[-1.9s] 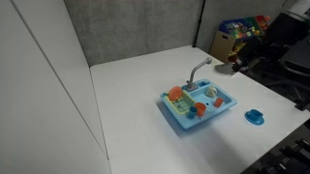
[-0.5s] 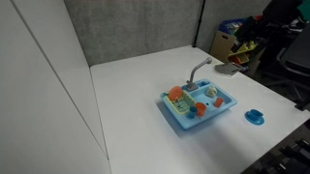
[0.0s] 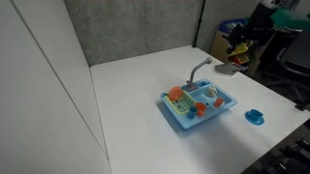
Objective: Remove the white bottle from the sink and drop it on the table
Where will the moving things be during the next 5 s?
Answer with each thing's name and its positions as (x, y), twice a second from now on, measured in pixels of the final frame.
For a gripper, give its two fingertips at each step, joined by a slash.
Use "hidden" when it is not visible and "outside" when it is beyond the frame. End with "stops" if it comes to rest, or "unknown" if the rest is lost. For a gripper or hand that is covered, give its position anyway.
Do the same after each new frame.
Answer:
gripper: (248, 55)/(229, 54) (242, 58)/(226, 59) (238, 63)/(223, 66) (238, 64)/(224, 67) (235, 70)/(222, 73) (229, 78)/(217, 81) (225, 78)/(213, 81) (222, 81)/(210, 84) (222, 81)/(210, 84) (222, 84)/(210, 87) (219, 83)/(209, 87)

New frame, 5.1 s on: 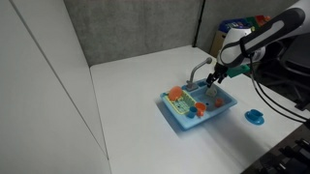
white toy bottle: (211, 92) (211, 92) (211, 92) (211, 92) (211, 91) (211, 90) (212, 88) (216, 86) (225, 84) (233, 92) (236, 101)
gripper: (219, 83)/(209, 87) (217, 85)/(208, 89) (215, 85)/(206, 90) (214, 86)/(206, 90) (212, 87)/(207, 90) (211, 87)/(209, 89) (211, 84)/(208, 86) (215, 81)/(212, 83) (225, 78)/(222, 80) (233, 78)/(233, 78) (236, 79)/(236, 79)

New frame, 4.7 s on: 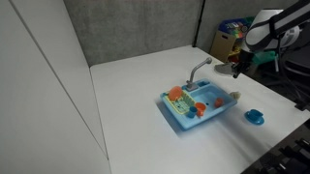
white toy bottle: (235, 96) (237, 104) (238, 112) stops
gripper: (235, 78)/(235, 78) (236, 80)/(236, 80) (240, 81)/(233, 83) (246, 83)/(234, 85) (250, 84)/(238, 87) (250, 81)/(238, 83) (254, 77)/(242, 81) (260, 75)/(247, 79) (260, 76)/(247, 80) (261, 70)/(249, 74) (273, 60)/(261, 65)

